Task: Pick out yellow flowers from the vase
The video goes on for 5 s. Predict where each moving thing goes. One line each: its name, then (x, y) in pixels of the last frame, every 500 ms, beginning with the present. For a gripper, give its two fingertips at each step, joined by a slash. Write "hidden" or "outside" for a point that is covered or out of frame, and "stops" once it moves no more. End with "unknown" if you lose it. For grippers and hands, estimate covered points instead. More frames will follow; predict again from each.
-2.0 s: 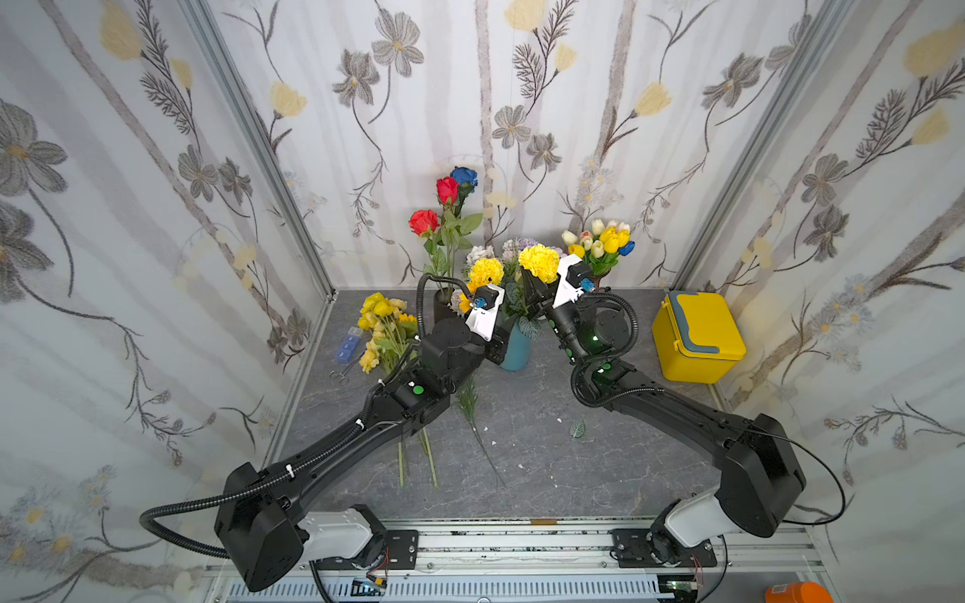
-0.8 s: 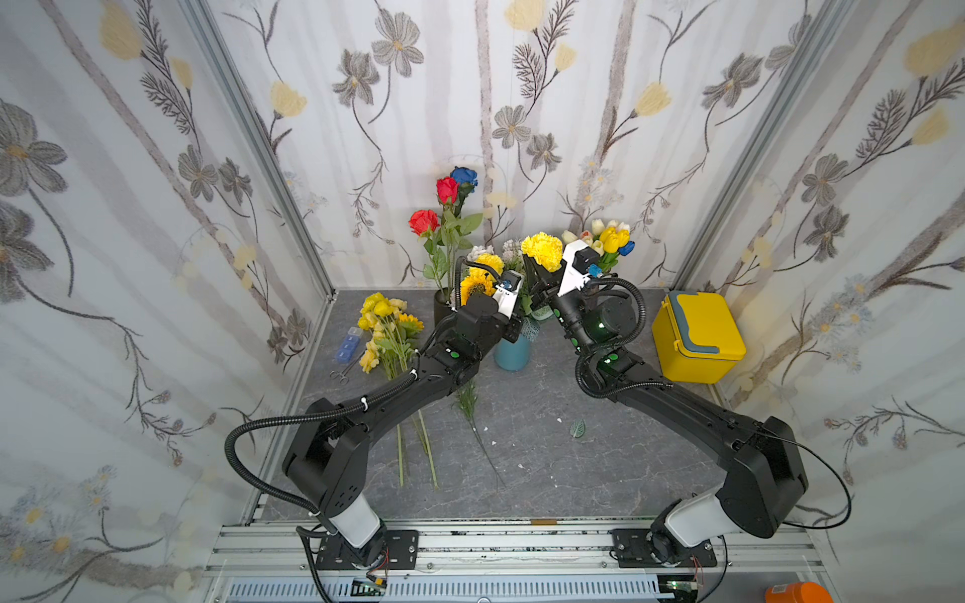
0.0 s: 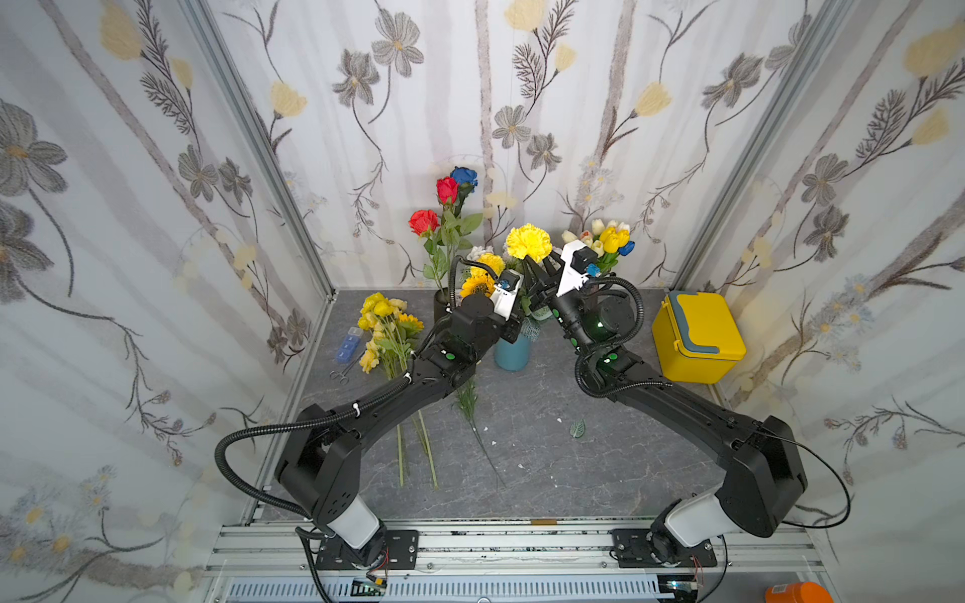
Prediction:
yellow carnation: (525, 264) (492, 265) (454, 256) (429, 341) (452, 372) (464, 385) stops
left gripper: (520, 297)/(525, 300) (499, 303)/(504, 305) (485, 285)/(492, 288) (460, 370)/(465, 373) (473, 400)/(477, 403) (476, 407)/(481, 410) (467, 401)/(473, 406) (459, 396)/(466, 402) (449, 398)/(460, 401) (439, 401)/(454, 400) (430, 404)/(448, 399)
right gripper: (523, 259)/(541, 255) (532, 253)/(567, 241) (559, 294)/(594, 282) (570, 343)/(605, 336) (568, 355)/(601, 351) (554, 350)/(584, 345) (532, 339)/(558, 332) (511, 329)/(531, 319) (502, 323)/(520, 314) (497, 318)/(513, 310) (492, 314)/(505, 306)

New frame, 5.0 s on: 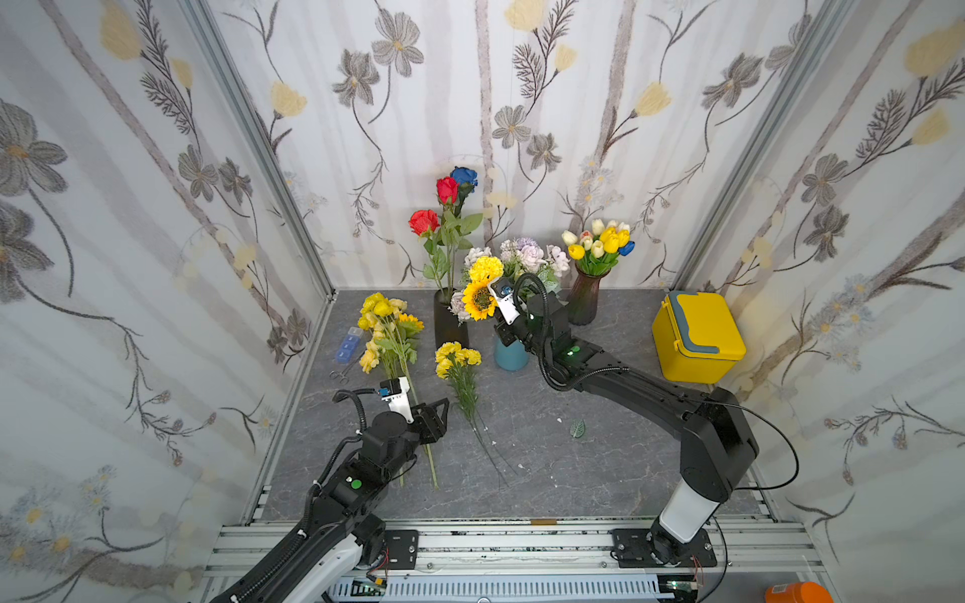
sunflower: (485, 303) (492, 295) (501, 286) (510, 277) (509, 293) (481, 377) (471, 397) (461, 416) (456, 426) stops
left gripper: (430, 404)/(448, 399) (428, 404)/(446, 398) (424, 402)/(444, 396) (419, 400)/(443, 394) (410, 399)/(436, 391) (392, 398)/(421, 386) (389, 399)/(418, 386) stops
right gripper: (492, 314)/(505, 306) (498, 309)/(502, 306) (504, 308)/(509, 305) (511, 307)/(516, 304) (507, 324)/(512, 321) (481, 381)/(485, 378) (476, 383)/(486, 375) (472, 384)/(487, 373) (485, 350)/(504, 338) (489, 302)/(508, 294) (482, 291)/(497, 285)

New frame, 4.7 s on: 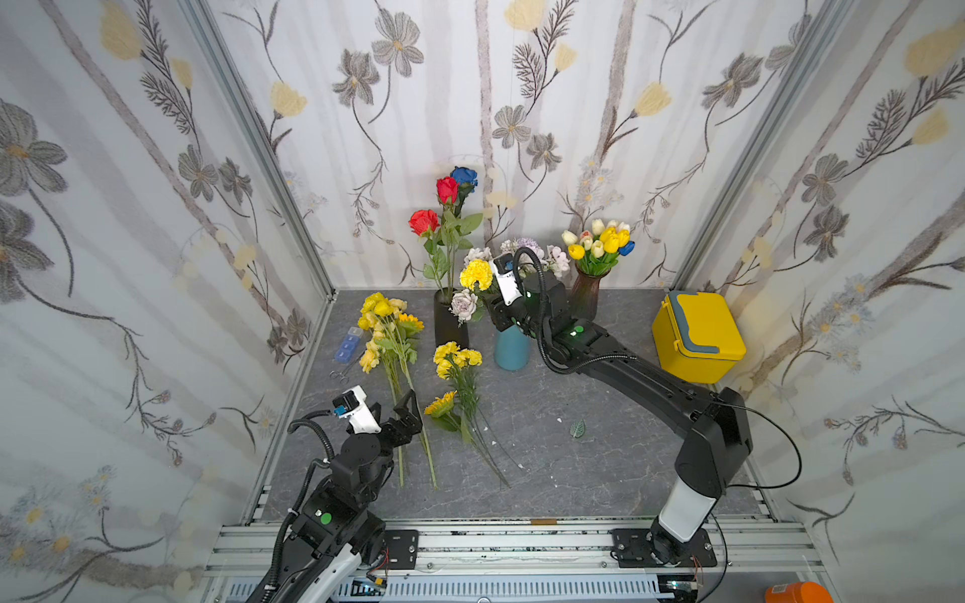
yellow carnation: (485, 286) (485, 284) (487, 279) (494, 269) (492, 276) (485, 286) (485, 283) (490, 274) (496, 264) (504, 253) (504, 252)
left gripper: (381, 406)/(412, 392) (385, 403)/(417, 392) (397, 400)/(427, 391) (429, 378)/(458, 374) (431, 347)/(461, 344) (418, 324)/(449, 324) (414, 336)/(447, 336) (427, 337)/(458, 336) (453, 326)/(480, 327) (487, 306)/(510, 311) (487, 295)/(510, 298)
right gripper: (481, 294)/(499, 286) (482, 289)/(495, 284) (481, 279)/(489, 277) (487, 263)/(493, 261) (482, 272)/(495, 268) (478, 291)/(496, 285) (479, 287)/(491, 283) (481, 274)/(489, 271) (488, 260)/(494, 259) (496, 247)/(502, 246) (498, 246)/(504, 244)

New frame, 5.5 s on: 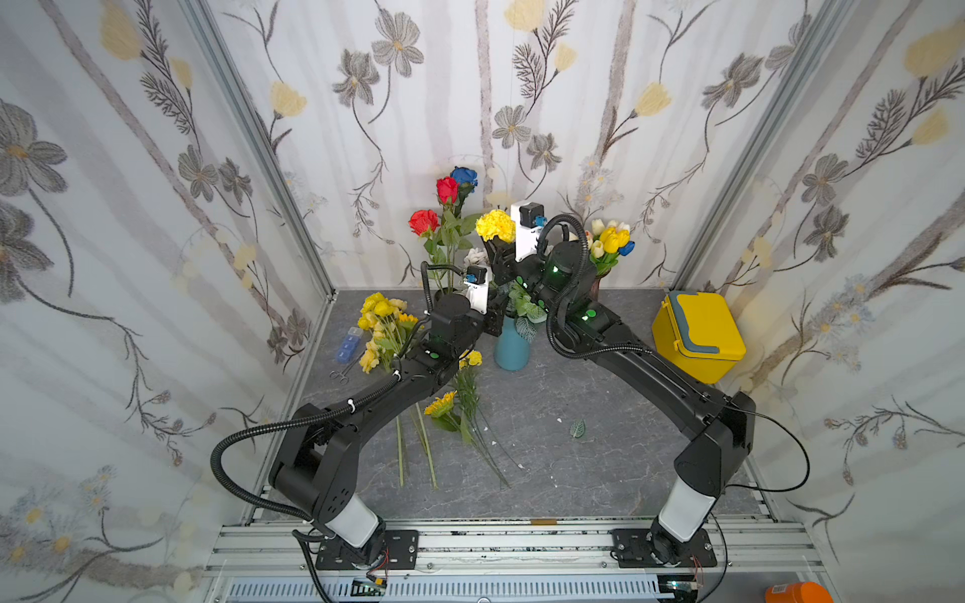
yellow carnation: (498, 250) (496, 249) (489, 242) (464, 260) (446, 332) (449, 385) (448, 395) (447, 402) stops
left gripper: (487, 286)/(510, 289) (496, 282)/(505, 283) (493, 278)/(499, 280) (482, 303)/(487, 305) (472, 372)/(477, 375) (472, 416)/(477, 419) (470, 414)/(477, 418) (462, 401)/(477, 406) (426, 389)/(451, 386) (397, 392)/(428, 386) (392, 398)/(427, 392)
right gripper: (492, 243)/(498, 241) (490, 241)/(496, 240) (484, 235)/(508, 226) (511, 277)/(548, 258) (551, 343)/(591, 326) (568, 361)/(606, 356) (582, 354)/(612, 360) (593, 344)/(613, 354) (604, 321)/(619, 330) (607, 294)/(616, 305) (606, 277)/(611, 291)

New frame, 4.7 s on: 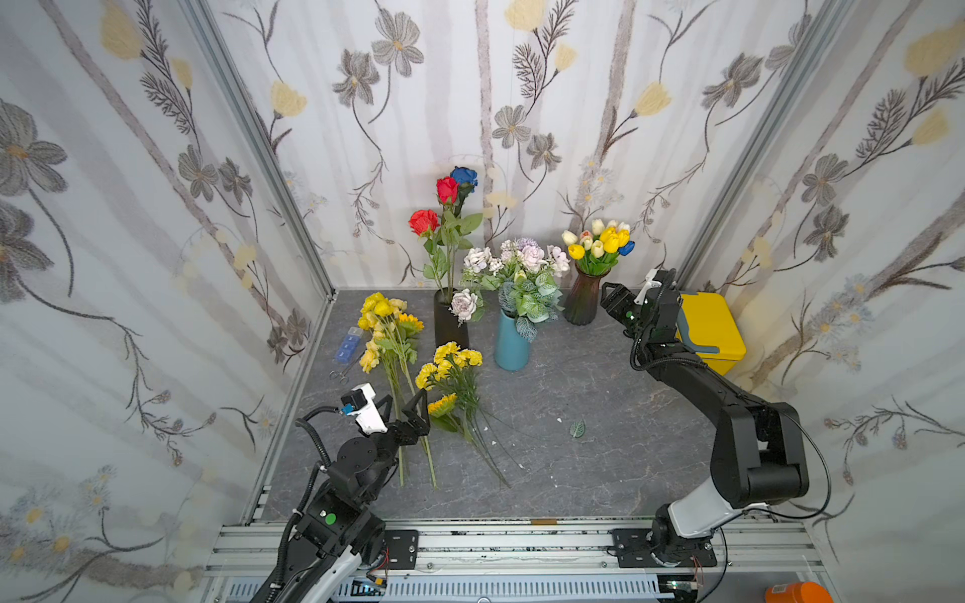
brown vase of tulips: (584, 295) (584, 295) (584, 295) (584, 295) (582, 294) (581, 295) (582, 303) (582, 324) (586, 339) (590, 347) (591, 348)
yellow tulip: (596, 255) (596, 255) (596, 255) (596, 255) (593, 261) (600, 270) (602, 276) (605, 298) (608, 317) (609, 324) (610, 325)
right gripper: (606, 283)/(612, 297) (606, 274)/(610, 288) (606, 267)/(608, 280) (607, 262)/(605, 275) (608, 257)/(603, 272) (606, 261)/(603, 271) (606, 268)/(605, 276) (609, 289)/(608, 297) (614, 306)/(613, 313) (622, 309)/(621, 321) (622, 325)/(628, 334)

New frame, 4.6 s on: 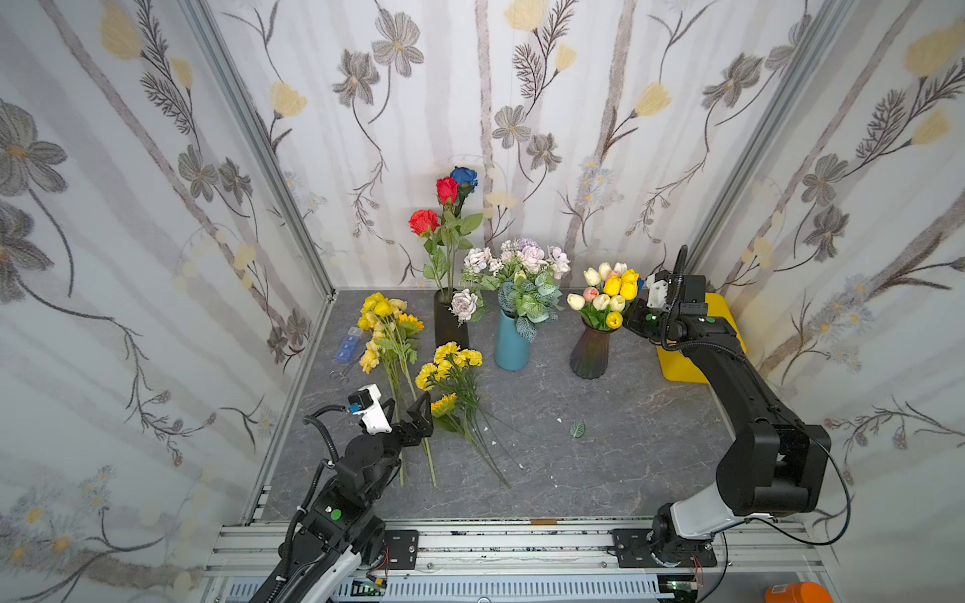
yellow tulip: (609, 324) (610, 325) (612, 327) (612, 327) (612, 327) (612, 327) (617, 321) (627, 306) (638, 288) (605, 303) (594, 306)
left gripper: (394, 398)/(428, 392) (404, 391)/(438, 385) (414, 384)/(447, 378) (418, 381)/(451, 375) (418, 381)/(451, 375) (416, 381)/(450, 377) (414, 383)/(448, 378) (456, 367)/(486, 370) (510, 347)/(534, 359) (550, 338)/(566, 351) (556, 348)/(570, 360)
right gripper: (624, 309)/(623, 323) (621, 329)/(630, 337) (618, 349)/(637, 352) (615, 349)/(636, 348) (611, 336)/(630, 332) (614, 333)/(624, 331) (620, 327)/(626, 326) (632, 306)/(638, 305) (645, 282)/(651, 280) (611, 299)/(616, 297) (599, 308)/(603, 305)

